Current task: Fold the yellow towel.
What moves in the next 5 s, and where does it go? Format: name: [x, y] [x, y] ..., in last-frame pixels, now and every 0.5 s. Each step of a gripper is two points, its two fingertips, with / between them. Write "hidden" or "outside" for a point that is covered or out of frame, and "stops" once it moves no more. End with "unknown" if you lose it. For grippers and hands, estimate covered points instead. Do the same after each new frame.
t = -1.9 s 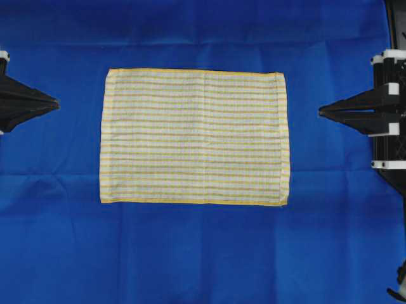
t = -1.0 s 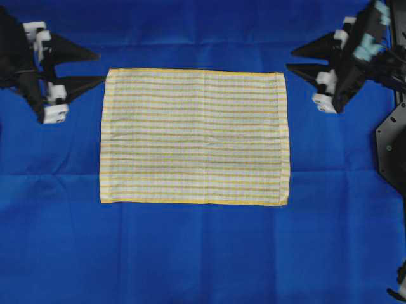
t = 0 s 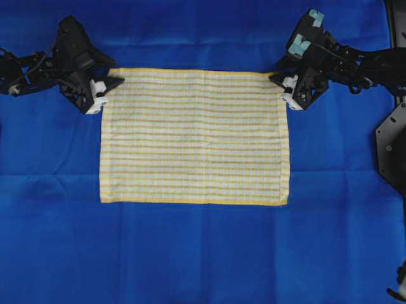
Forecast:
yellow striped towel: [195, 137] [195, 132] [194, 127] [194, 131] [194, 149] [194, 158] stops
robot's left gripper: [111, 63]/[121, 82] [115, 72]/[117, 75] [112, 63]/[114, 67] [114, 76]/[116, 80] [111, 120]/[112, 125] [108, 160]/[108, 165] [106, 163]/[106, 168] [107, 152]/[105, 180] [116, 125]/[118, 151] [115, 115]/[118, 139] [110, 123]/[112, 140]
robot's right gripper: [272, 79]/[284, 63] [275, 73]/[278, 69] [277, 62]/[280, 58] [278, 74]/[281, 70] [284, 117]/[286, 112] [287, 152]/[288, 147] [283, 163]/[284, 157] [277, 190]/[279, 154] [275, 156]/[284, 124] [271, 140]/[284, 112] [275, 136]/[282, 122]

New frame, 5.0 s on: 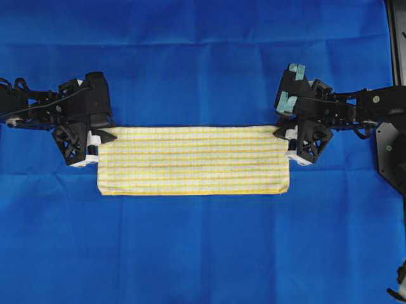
yellow striped towel: [193, 161] [193, 159] [198, 128] [198, 112] [196, 112] [212, 103] [232, 102] [238, 102] [228, 106] [211, 120] [201, 120]
robot's left gripper: [110, 125]/[111, 139] [111, 130]/[111, 133] [115, 118]/[115, 122] [116, 114]/[116, 118] [140, 154]/[139, 158] [186, 181]/[186, 185] [235, 190]/[234, 194] [253, 193]/[252, 198] [234, 190]/[233, 194] [196, 196]/[195, 200] [186, 193]/[182, 211]
robot's right gripper: [275, 135]/[281, 123] [277, 130]/[279, 125] [286, 110]/[288, 105] [282, 99]/[284, 93] [257, 44]/[260, 40] [243, 9]/[246, 5] [243, 3]/outside [243, 3]/outside [233, 8]/[236, 4] [193, 20]/[196, 15] [184, 21]/[187, 16]

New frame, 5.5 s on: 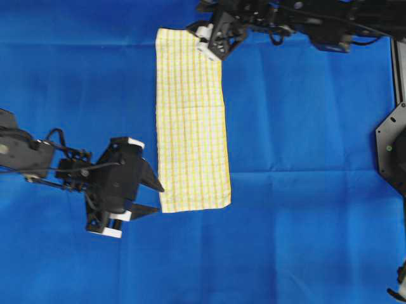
yellow striped towel: [192, 120] [192, 120] [192, 120] [192, 120] [192, 120] [191, 118] [188, 108] [187, 101] [187, 111] [187, 124] [187, 134]
robot's left gripper: [162, 189]/[157, 210] [154, 127]/[153, 150] [154, 85]/[159, 120] [151, 41]/[163, 73] [150, 20]/[166, 45] [159, 23]/[170, 40] [164, 27]/[167, 31] [166, 14]/[168, 18] [166, 24]/[168, 28] [160, 71]/[161, 75] [164, 142]/[164, 146]
robot's right gripper: [185, 28]/[201, 6] [221, 47]/[235, 21] [233, 82]/[245, 49] [225, 50]/[243, 21] [217, 35]/[237, 12] [214, 36]/[232, 20] [218, 32]/[221, 29] [217, 14]/[221, 11] [223, 22]/[226, 19] [223, 71]/[226, 67] [227, 130]/[228, 125]

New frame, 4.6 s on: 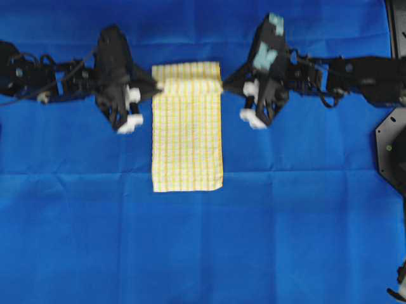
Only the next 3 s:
yellow striped towel: [187, 127] [187, 136] [187, 143] stops
robot's left gripper: [160, 87]/[161, 92] [163, 152]/[163, 157] [159, 161]/[159, 166] [161, 163]/[159, 177] [153, 156]/[150, 187] [123, 128]/[119, 162] [68, 107]/[64, 142]
robot's right gripper: [224, 88]/[226, 83] [227, 140]/[228, 135] [227, 152]/[227, 147] [218, 169]/[220, 158] [221, 178]/[224, 145] [261, 156]/[262, 118] [318, 141]/[319, 103]

